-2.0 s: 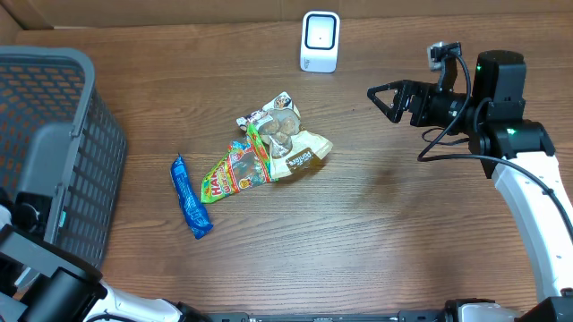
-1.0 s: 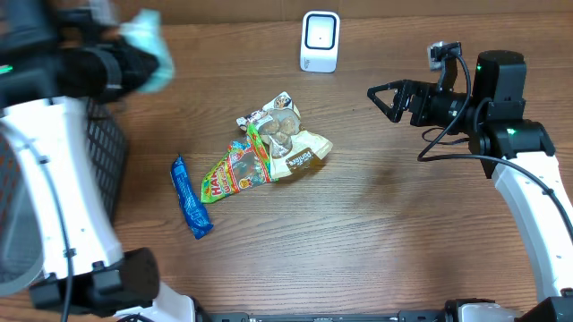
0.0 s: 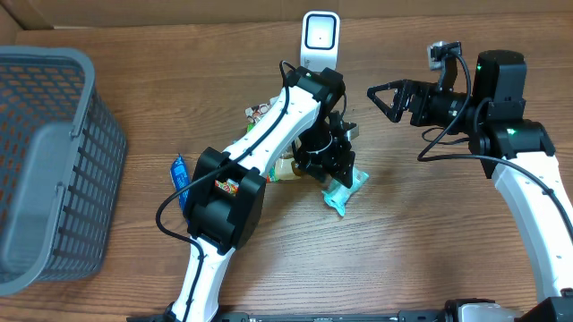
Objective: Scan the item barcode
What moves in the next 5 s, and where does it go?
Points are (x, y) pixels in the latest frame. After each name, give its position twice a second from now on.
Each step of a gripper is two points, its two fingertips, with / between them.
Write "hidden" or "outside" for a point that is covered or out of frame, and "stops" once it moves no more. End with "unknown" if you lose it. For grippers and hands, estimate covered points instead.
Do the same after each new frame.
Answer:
teal packet: (344, 190) (346, 187) (346, 186) (346, 186) (346, 186) (346, 186) (346, 187) (349, 180) (352, 170) (356, 161) (349, 156)
robot's left gripper: (328, 180)/(349, 184) (310, 113)/(334, 116) (279, 86)/(301, 87) (270, 77)/(295, 77) (272, 73)/(295, 73) (259, 71)/(283, 71) (172, 51)/(214, 44) (161, 54)/(224, 45) stops
robot's right gripper: (369, 93)/(395, 93) (382, 102)/(404, 106) (366, 137)/(387, 132) (355, 164)/(355, 164) (353, 186)/(354, 186) (363, 174)/(365, 175) (360, 159)/(369, 160) (340, 204)/(348, 202) (370, 171)/(389, 171) (360, 151)/(375, 153) (340, 179)/(340, 179)

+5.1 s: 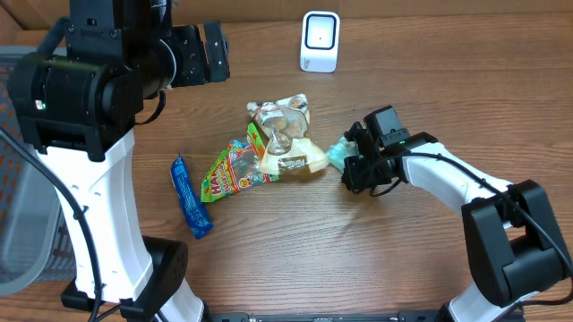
teal packet: (347, 156) (356, 164) (356, 164) (356, 164) (356, 164) (356, 166) (364, 167) (394, 167) (395, 168) (392, 168) (379, 166)
robot's right gripper: (345, 181)/(345, 181) (379, 162)/(383, 162) (371, 138)/(371, 138) (372, 166)/(372, 166) (374, 138)/(374, 138) (363, 156)/(363, 156) (366, 158)/(371, 159) (396, 146)/(411, 152) (405, 146)/(434, 152) (392, 156)/(412, 161) (391, 161)/(393, 162)

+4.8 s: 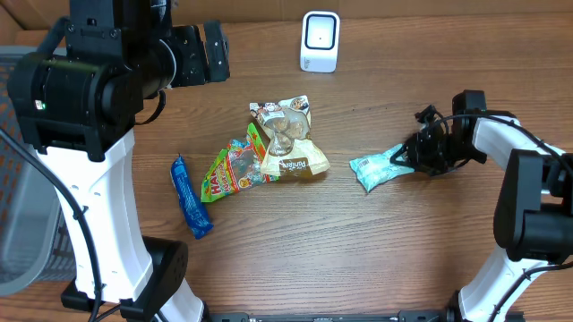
teal packet: (381, 167) (376, 165) (364, 129) (353, 92) (341, 56) hidden hidden (326, 11) (325, 16) (324, 21) (323, 22)
robot's right gripper: (392, 162)/(397, 164) (390, 157)/(391, 157) (391, 105)/(392, 106) (360, 86)/(360, 86) (361, 51)/(361, 51) (345, 13)/(346, 13) (346, 5)/(346, 5) (337, 5)/(337, 5) (328, 21)/(328, 21) stops

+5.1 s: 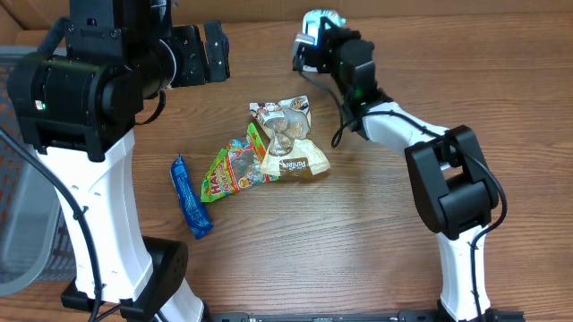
teal packet: (323, 22) hidden (362, 101) (449, 123) (469, 138) (474, 142) stops
beige and brown snack pouch: (288, 138) (288, 138) (288, 138) (288, 138) (288, 138) (288, 138) (288, 138) (288, 138) (293, 140) (313, 138) (333, 136)
robot's right gripper: (323, 24)/(323, 24) (311, 52)/(311, 52) (386, 92)/(386, 92) (467, 118)/(467, 118) (486, 132)/(487, 132) (463, 103)/(493, 128) (362, 78)/(390, 88) (302, 135)/(333, 131) (310, 148)/(327, 145) (313, 155)/(324, 153) (314, 154)/(314, 154)

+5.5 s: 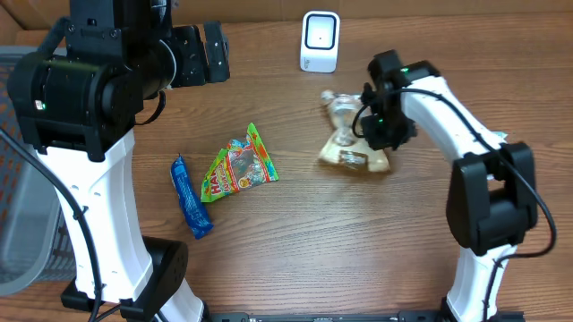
beige and brown snack pouch: (353, 133) (359, 133) (356, 130) (338, 124) (333, 135) (373, 143) (379, 145) (383, 145) (385, 141) (381, 151) (381, 149)
robot's right gripper: (372, 148)/(388, 144) (365, 118)/(402, 124) (349, 128)/(378, 141) (339, 129)/(357, 133) (347, 148)/(347, 148) (396, 149)/(396, 149) (381, 149)/(412, 142) (370, 126)/(407, 125) (368, 131)/(401, 132) (369, 135)/(401, 138) (394, 123)/(429, 139)

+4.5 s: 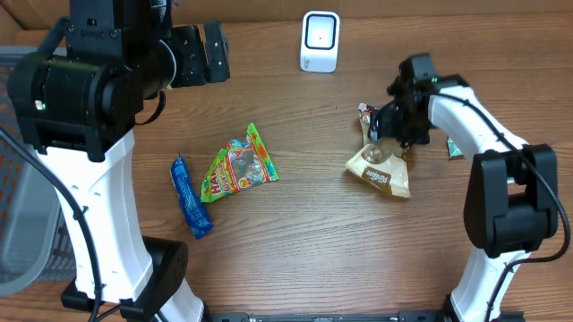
beige and brown snack pouch: (381, 151) (381, 149) (376, 148) (360, 148) (361, 147) (365, 119) (369, 82) (372, 52) (366, 24) (357, 17) (351, 9)
robot's right gripper: (369, 135)/(401, 138) (394, 123)/(429, 139) (378, 133)/(405, 149) (361, 142)/(368, 144) (361, 146)/(366, 148) (367, 104)/(372, 104) (370, 70)/(375, 69) (373, 37)/(379, 37) (359, 1)/outside (351, 5)/(355, 1) (337, 6)/(340, 2)

